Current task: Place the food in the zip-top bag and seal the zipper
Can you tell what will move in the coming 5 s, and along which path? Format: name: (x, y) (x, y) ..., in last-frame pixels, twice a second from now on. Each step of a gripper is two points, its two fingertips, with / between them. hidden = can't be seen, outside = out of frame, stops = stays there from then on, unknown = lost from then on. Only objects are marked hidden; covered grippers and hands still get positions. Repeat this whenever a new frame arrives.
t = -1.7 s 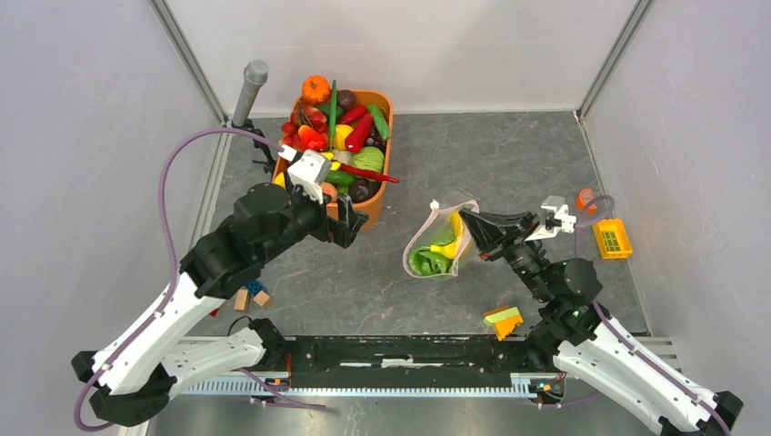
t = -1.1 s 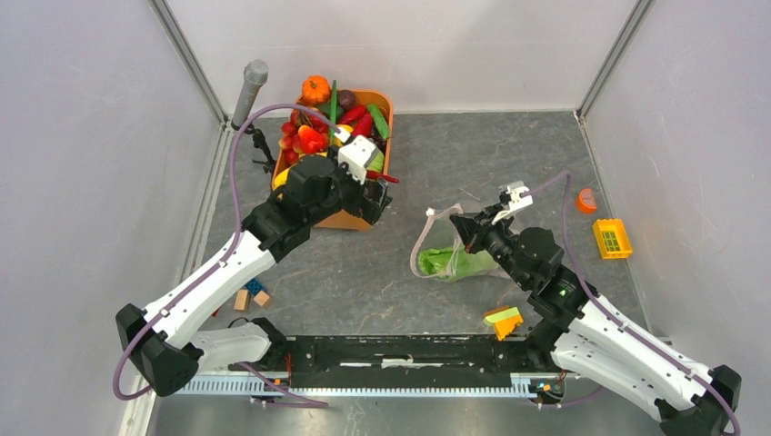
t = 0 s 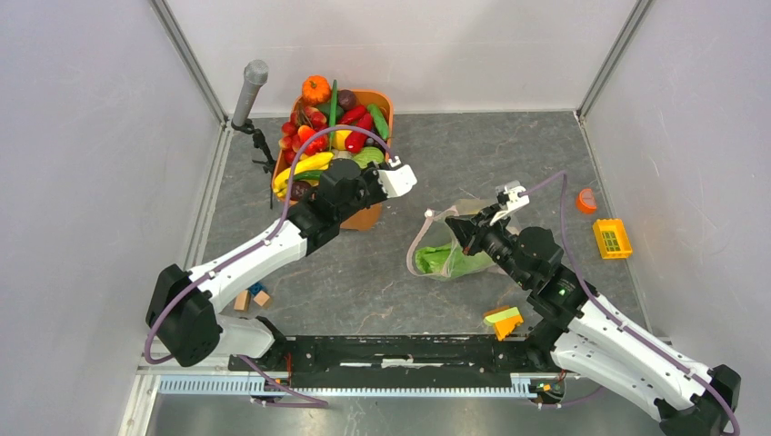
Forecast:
clear zip-top bag: (454, 241) (454, 241) (454, 241) (453, 240) (447, 237) (440, 239) (433, 241) (435, 240) (438, 238) stops
long thin red chili: hidden hidden (366, 168) (373, 192) (384, 218) (399, 230) (414, 242) (421, 264) (417, 271) (420, 270) (426, 269)
robot's left gripper: (386, 171)/(388, 174) (386, 169)/(387, 171) (381, 169)/(382, 171) (371, 198)/(372, 201) (366, 218)/(367, 221) (376, 224)/(376, 227) (413, 236)/(414, 239) (403, 216)/(414, 253) (387, 226)/(400, 258) (386, 265)/(397, 283) (396, 278)/(405, 293)

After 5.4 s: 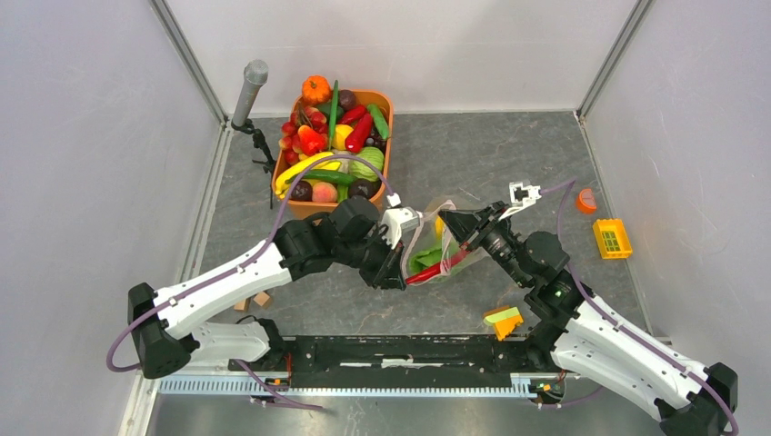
clear zip-top bag: (445, 240) (446, 242) (446, 244) (448, 244) (456, 237) (460, 237) stops
long thin red chili: (436, 267) (446, 262) (455, 257) (461, 254) (466, 254) stops
robot's left gripper: (404, 286)/(404, 286) (415, 261)/(415, 261) (421, 261)/(421, 261) (439, 256)/(442, 258) (398, 225)/(427, 246) (315, 175)/(350, 187) (304, 163)/(330, 182) (308, 168)/(324, 187) (308, 170)/(321, 186) (305, 167)/(316, 181) (308, 171)/(311, 175)
robot's right gripper: (442, 209)/(442, 209) (435, 217)/(435, 217) (434, 220)/(434, 220) (443, 221)/(443, 221) (453, 218)/(453, 218) stops

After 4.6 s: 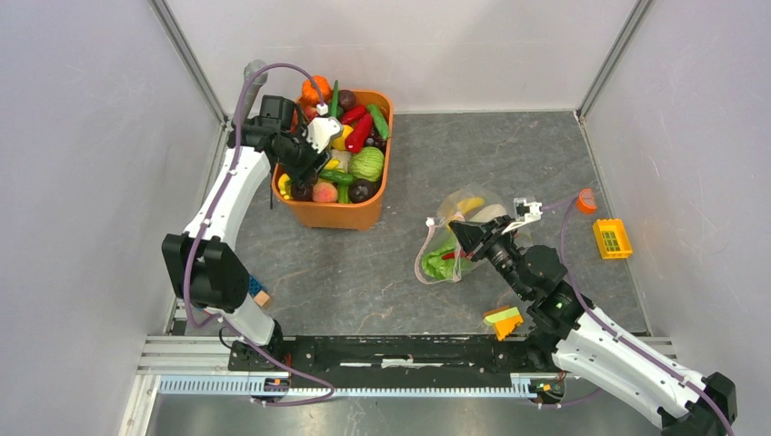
dark green long pepper: (325, 176) (332, 167) (340, 157) (365, 192) (404, 251) (427, 241) (442, 243) (449, 239) (451, 241) (454, 249) (455, 249)
robot's left gripper: (304, 167)/(316, 181) (308, 170)/(311, 174) (299, 155)/(303, 159) (366, 239)/(369, 243) (386, 264)/(390, 266) (415, 244)/(420, 246) (423, 229)/(445, 238) (374, 189)/(407, 204) (330, 145)/(361, 149) (324, 126)/(339, 126) (326, 138)/(338, 139)
robot's right gripper: (452, 221)/(452, 221) (452, 221)/(452, 221) (451, 221)/(451, 221) (449, 220)/(449, 220) (448, 220)/(448, 220) (440, 223)/(440, 223) (447, 221)/(447, 221) (480, 192)/(480, 192) (472, 206)/(472, 206) stops

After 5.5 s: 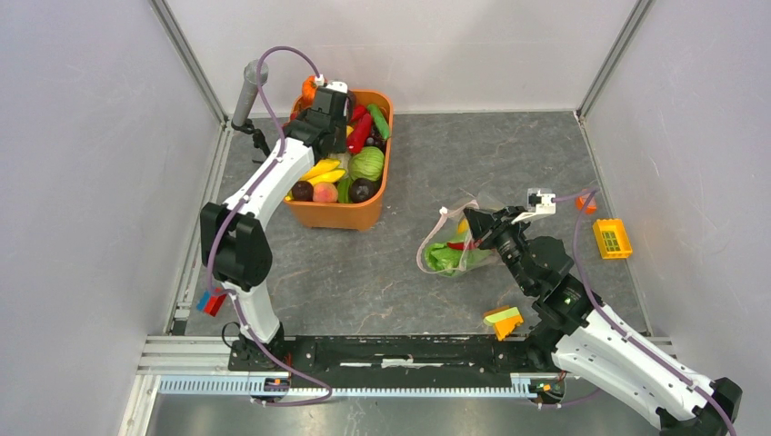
long thin green chili: hidden hidden (334, 93) (355, 135) (374, 185) (391, 226) (418, 240) (434, 229) hidden hidden hidden
robot's left gripper: (329, 143)/(337, 144) (333, 143)/(333, 143) (327, 129)/(327, 129) (339, 167)/(339, 167) (342, 230)/(342, 230) (350, 267)/(350, 267) (373, 256)/(373, 256) (403, 253)/(403, 253) (430, 243)/(430, 243) (442, 244)/(451, 250) (428, 226)/(445, 238)
robot's right gripper: (468, 207)/(468, 207) (467, 207)/(467, 207) (466, 208)/(467, 208) (466, 208)/(466, 208) (465, 207)/(465, 207) (464, 207)/(464, 207) (460, 209)/(460, 209) (447, 211)/(447, 211) (438, 217)/(438, 217) (446, 211)/(446, 211) (457, 209)/(457, 209)

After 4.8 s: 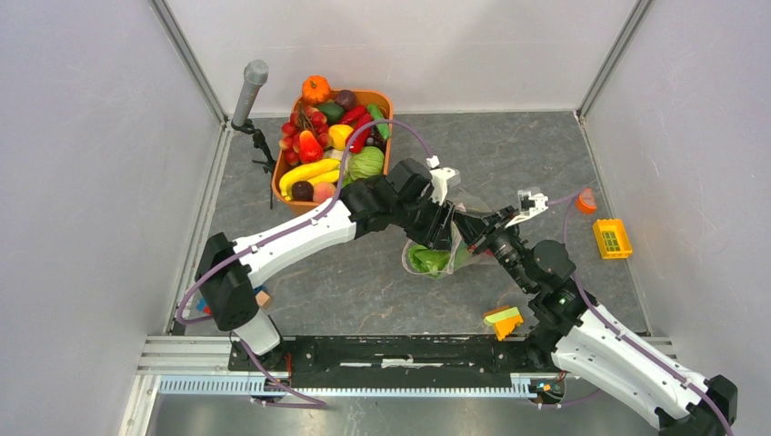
thick red pepper: (359, 133) (359, 133) (359, 133) (359, 133) (359, 133) (359, 133) (353, 134) (355, 145) (372, 187) (406, 255) (425, 246)
robot's left gripper: (441, 242)/(452, 248) (417, 216)/(437, 230) (350, 166)/(383, 172) (333, 138)/(362, 136) (346, 140)/(366, 138) (350, 142)/(362, 140) (341, 148)/(353, 147) (337, 152)/(350, 152) (350, 186)/(360, 188) (383, 254)/(391, 261) (400, 252)/(409, 259)

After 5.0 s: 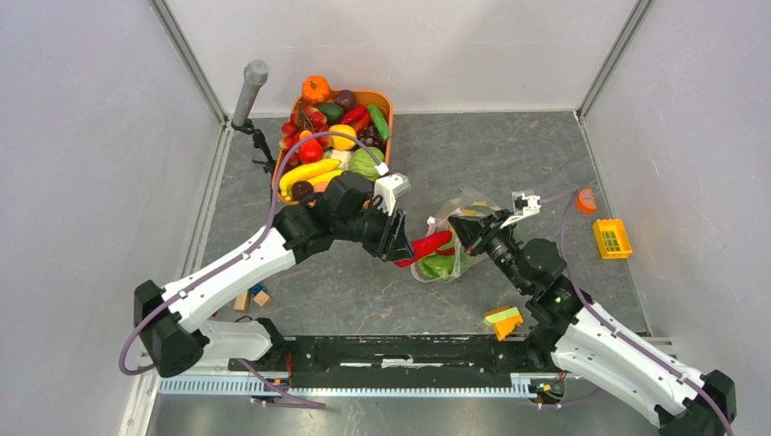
thick red pepper: (424, 247) (435, 238) (449, 231) (456, 223) (456, 218) stops
robot's left gripper: (404, 248)/(414, 255) (426, 235)/(436, 241) (436, 228)/(453, 237) (418, 213)/(440, 226) (368, 171)/(404, 177) (368, 129)/(399, 132) (376, 124)/(399, 133) (372, 124)/(388, 133) (377, 131)/(384, 135) (370, 131)/(378, 135) (353, 111)/(362, 114)

